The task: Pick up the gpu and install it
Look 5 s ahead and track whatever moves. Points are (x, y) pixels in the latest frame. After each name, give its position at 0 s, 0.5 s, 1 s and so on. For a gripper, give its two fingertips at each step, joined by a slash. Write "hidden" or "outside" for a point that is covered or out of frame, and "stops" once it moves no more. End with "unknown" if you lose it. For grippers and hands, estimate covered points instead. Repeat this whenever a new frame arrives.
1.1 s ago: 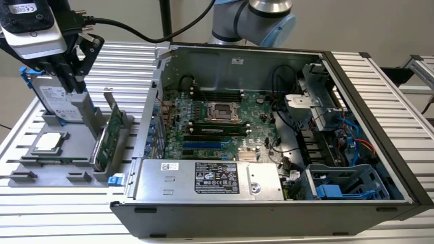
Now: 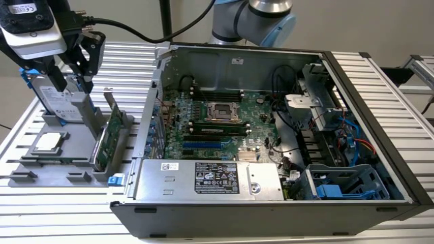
gripper: (100, 85)/(44, 82) (101, 86)/(44, 83) (102, 88)/(46, 84) (103, 89)/(47, 87) (104, 91)/(49, 88) (104, 92)/(50, 89) (105, 93)/(50, 90) (105, 93)/(50, 91) stops

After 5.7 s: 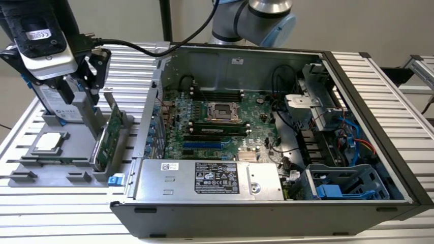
gripper: (106, 97)/(53, 95) (107, 99)/(54, 97) (107, 100)/(54, 98) (108, 101)/(55, 99) (108, 103)/(56, 101) (109, 106)/(58, 104) (110, 108)/(59, 107) (111, 110)/(60, 109) (111, 112)/(61, 111) (112, 114)/(62, 113) (113, 116)/(63, 114)

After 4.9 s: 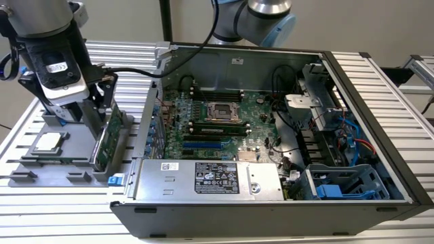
gripper: (112, 115)/(63, 114) (113, 117)/(64, 116) (113, 119)/(64, 117) (114, 119)/(65, 117) (114, 119)/(65, 118) (114, 120)/(65, 119) (114, 122)/(66, 121) (115, 123)/(67, 122) stops

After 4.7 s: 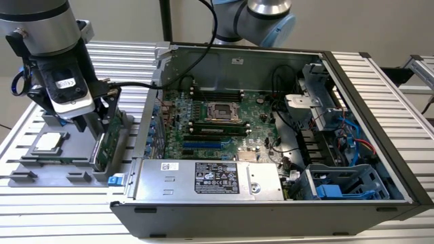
gripper: (115, 126)/(68, 125) (115, 126)/(68, 125) (116, 127)/(68, 126) (116, 128)/(69, 127) (116, 129)/(69, 128) (117, 130)/(70, 129) (117, 132)/(71, 131) (118, 133)/(72, 132) stops

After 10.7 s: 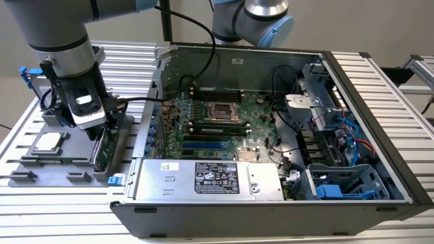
gripper: (122, 136)/(80, 135) (122, 136)/(81, 135) (122, 136)/(81, 135) (122, 135)/(81, 135) (122, 135)/(81, 135) (103, 139)/(103, 139) stops

